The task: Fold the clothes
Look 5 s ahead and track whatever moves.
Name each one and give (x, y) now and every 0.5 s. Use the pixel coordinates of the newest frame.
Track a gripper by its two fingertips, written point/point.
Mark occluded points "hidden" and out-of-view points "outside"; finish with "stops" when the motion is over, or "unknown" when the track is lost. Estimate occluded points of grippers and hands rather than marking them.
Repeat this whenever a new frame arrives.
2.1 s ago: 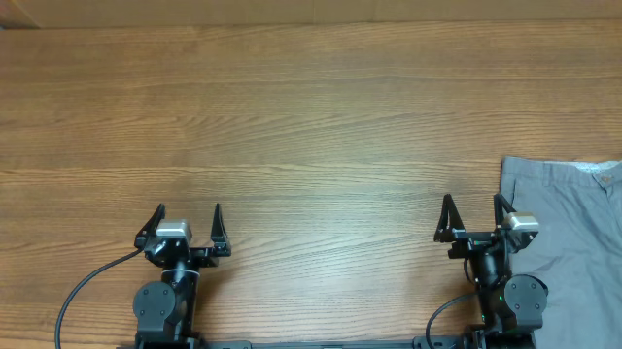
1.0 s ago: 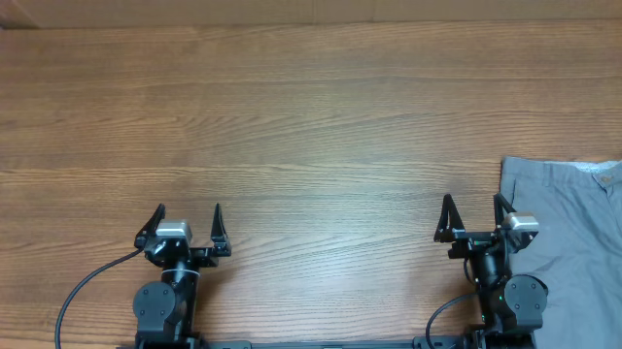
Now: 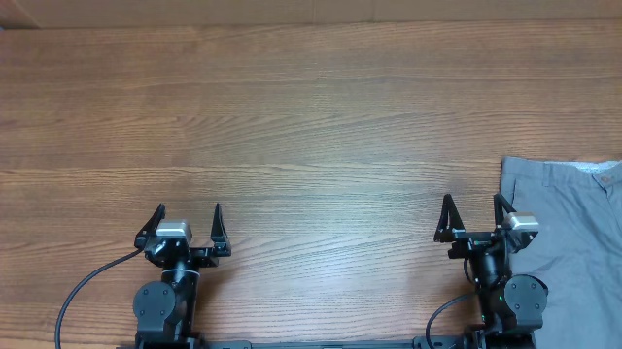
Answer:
grey shorts: (577, 250) (577, 250) (577, 250) (577, 250) (577, 250) (577, 250) (577, 250) (577, 250) (577, 250) (577, 250) (552, 228)
robot's left gripper: (165, 205)/(218, 205) (165, 205)/(218, 205) (168, 205)/(219, 205) (192, 204)/(236, 209) (189, 198)/(240, 214) (189, 177)/(240, 181) (209, 174)/(254, 170) (212, 168)/(256, 164) (213, 171)/(257, 166) (214, 175)/(257, 169) (214, 176)/(257, 170)
robot's right gripper: (445, 197)/(493, 196) (445, 197)/(493, 196) (445, 197)/(493, 196) (437, 199)/(479, 196) (427, 207)/(463, 187) (419, 158)/(459, 167) (473, 137)/(513, 162) (508, 148)/(544, 177) (489, 164)/(521, 185) (502, 169)/(523, 182) (510, 162)/(511, 163)

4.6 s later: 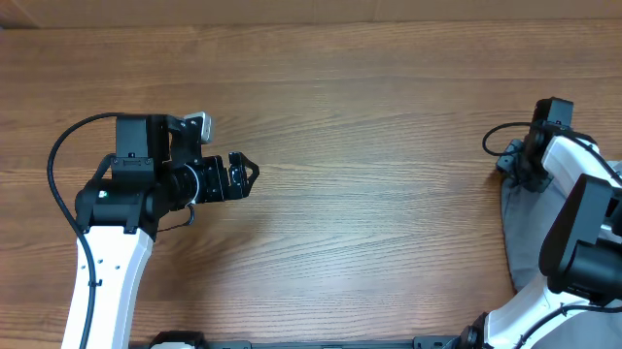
grey shorts: (577, 250) (546, 223) (491, 201) (442, 192) (442, 192) (414, 192) (364, 193) (347, 195) (332, 197) (321, 193) (276, 178)
robot's left gripper: (214, 176)/(257, 170) (214, 176)/(257, 170) (214, 175)/(257, 169) (214, 175)/(257, 169) (216, 175)/(259, 169) (216, 174)/(259, 169) (211, 177)/(255, 171) (218, 161)/(239, 159) (272, 165)/(272, 165) (248, 167)/(248, 167) (185, 156)/(185, 156)
robot's right gripper: (508, 172)/(519, 179) (502, 145)/(503, 146) (336, 140)/(341, 139) (342, 131)/(364, 131) (385, 115)/(404, 122) (352, 126)/(355, 128) (235, 182)/(249, 179) (324, 110)/(343, 114) (371, 120)/(388, 128) (385, 145)/(414, 153) (391, 174)/(421, 182)

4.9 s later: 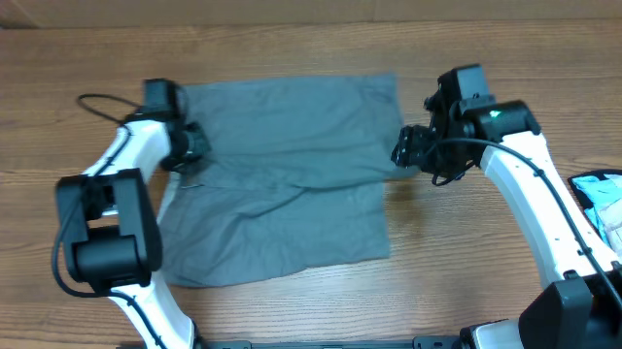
grey shorts: (277, 178) (271, 178) (265, 177) (273, 180) (291, 186) (309, 192) (303, 188) (298, 184) (293, 180) (290, 178) (286, 175)
robot's left gripper: (194, 154)/(194, 154) (179, 158)/(179, 158) (178, 162)/(178, 162) (178, 166)/(178, 166) (178, 166)/(178, 166) (188, 160)/(188, 160) (259, 131)/(259, 131) (250, 133)/(250, 133) (190, 131)/(190, 131) (194, 126)/(194, 126) (203, 91)/(204, 91)
robot's right gripper: (392, 160)/(423, 168) (378, 237)/(407, 244) (352, 250)/(380, 252) (356, 247)/(382, 249) (411, 253)/(412, 253) (445, 244)/(445, 244) (445, 241)/(445, 241) (446, 242)/(446, 242) (444, 240)/(448, 242) (439, 222)/(460, 229) (428, 166)/(437, 170)

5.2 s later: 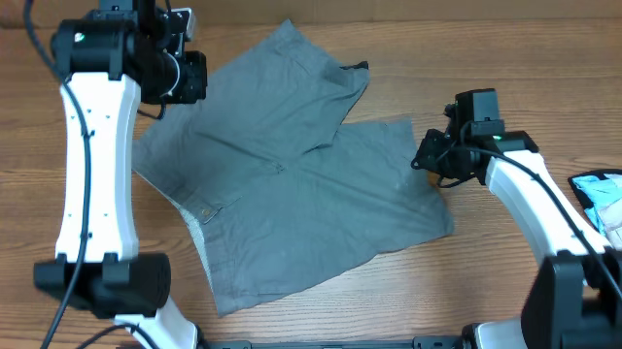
grey shorts: (285, 174) (283, 174) (280, 174) (279, 174) (283, 173) (298, 168) (302, 168) (302, 168) (302, 168) (239, 185) (226, 188)
robot's left gripper: (202, 91)/(202, 91) (196, 116)/(196, 116) (195, 114)/(197, 114) (198, 109)/(203, 109) (204, 110)/(210, 110) (202, 112)/(212, 111) (231, 142)/(232, 142) (245, 200)/(245, 200) (240, 216)/(240, 216) (141, 204)/(141, 203) (172, 179)/(172, 179)
robot's right gripper: (415, 157)/(423, 160) (409, 192)/(413, 193) (398, 230)/(403, 233) (401, 157)/(419, 164) (399, 163)/(410, 167) (433, 89)/(459, 98) (413, 131)/(435, 140) (409, 143)/(430, 153) (411, 141)/(433, 150) (400, 124)/(426, 132) (324, 120)/(355, 113)

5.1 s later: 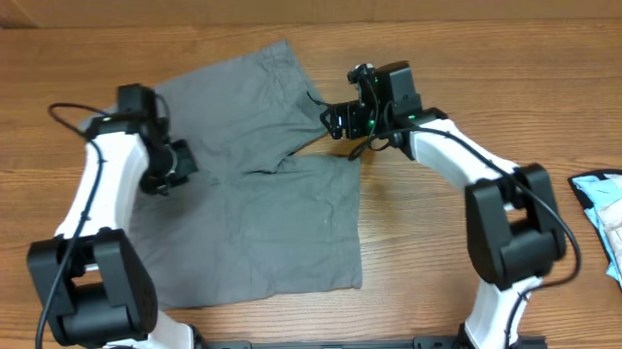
robot's left gripper: (184, 179)/(184, 179) (210, 178)/(211, 178) (210, 182)/(211, 182) stops
robot's right gripper: (322, 119)/(353, 111) (313, 117)/(343, 107) (306, 127)/(326, 119) (316, 128)/(321, 127) (304, 139)/(313, 137) (304, 141)/(323, 137) (337, 109)/(362, 108) (322, 95)/(351, 93) (313, 115)/(340, 113) (295, 129)/(319, 124) (301, 129)/(324, 120)

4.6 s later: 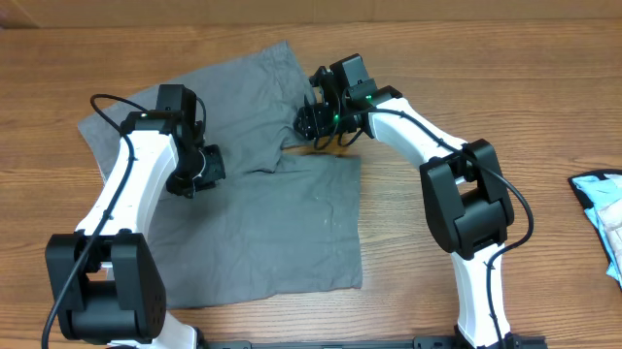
robot's right gripper: (297, 128)/(322, 121) (299, 126)/(323, 118) (298, 126)/(322, 117) (299, 122)/(324, 112) (296, 129)/(322, 119) (288, 132)/(311, 123) (295, 129)/(296, 129) (322, 125)/(331, 126) (303, 139)/(319, 134) (304, 131)/(324, 123) (293, 131)/(312, 121)

